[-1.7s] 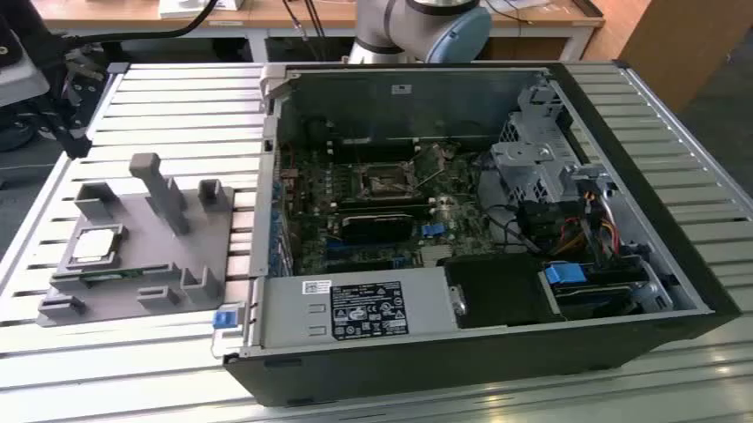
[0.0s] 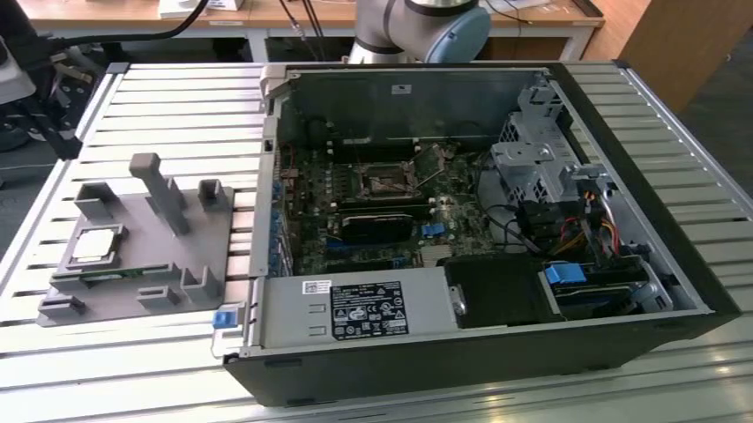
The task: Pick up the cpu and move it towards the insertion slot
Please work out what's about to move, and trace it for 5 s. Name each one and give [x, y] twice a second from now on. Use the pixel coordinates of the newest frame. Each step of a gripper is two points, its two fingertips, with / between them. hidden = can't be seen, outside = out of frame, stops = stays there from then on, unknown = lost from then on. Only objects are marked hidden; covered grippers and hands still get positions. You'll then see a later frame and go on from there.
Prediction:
gripper: [71, 151]/[70, 151] [68, 152]/[68, 152] [66, 153]/[66, 153] [65, 154]/[64, 154] [61, 155]/[61, 155] [58, 156]/[57, 156] [56, 159]/[55, 159] [55, 163]/[54, 163] [56, 167]/[52, 167] [66, 171]/[44, 172] [77, 175]/[34, 177]

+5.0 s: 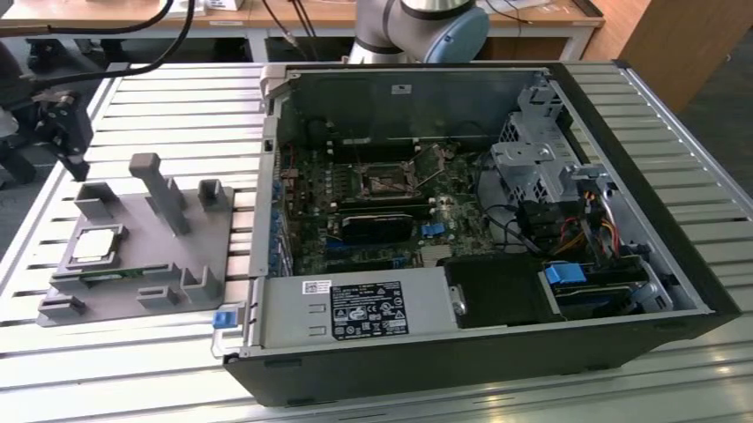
gripper: [77, 175]/[34, 177] [79, 180]/[25, 183] [79, 185]/[26, 188] [79, 189]/[26, 192] [80, 192]/[28, 196] [82, 197]/[30, 200] [84, 202]/[33, 205] [87, 207]/[36, 211] [85, 216]/[34, 219] [87, 221]/[37, 225] [90, 225]/[41, 229]

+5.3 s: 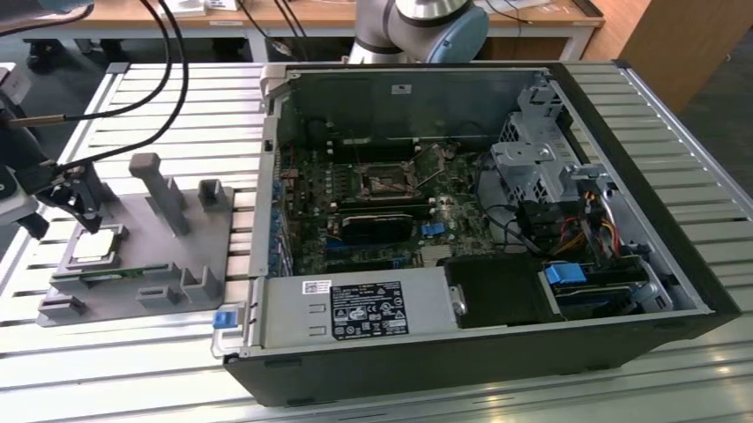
gripper: [93, 227]/[44, 231] [97, 230]/[49, 234] [101, 233]/[54, 238] [103, 236]/[57, 241] [105, 238]/[59, 243] [107, 240]/[61, 245] [109, 241]/[64, 245] stops

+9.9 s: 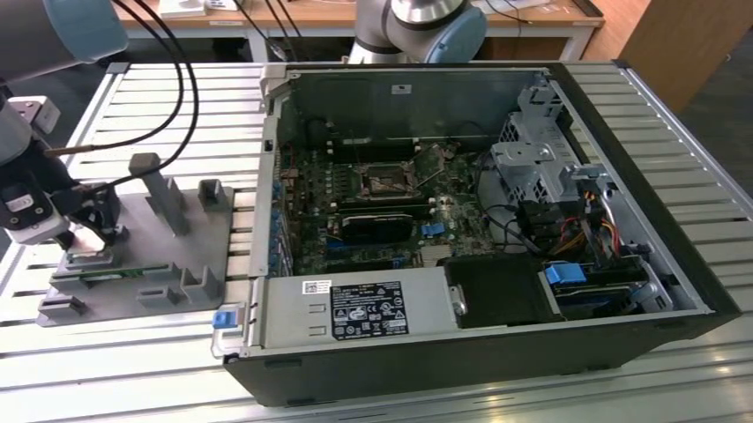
silver square CPU: [88, 240] [87, 238] [85, 236] [83, 235] [82, 234] [81, 233] stops

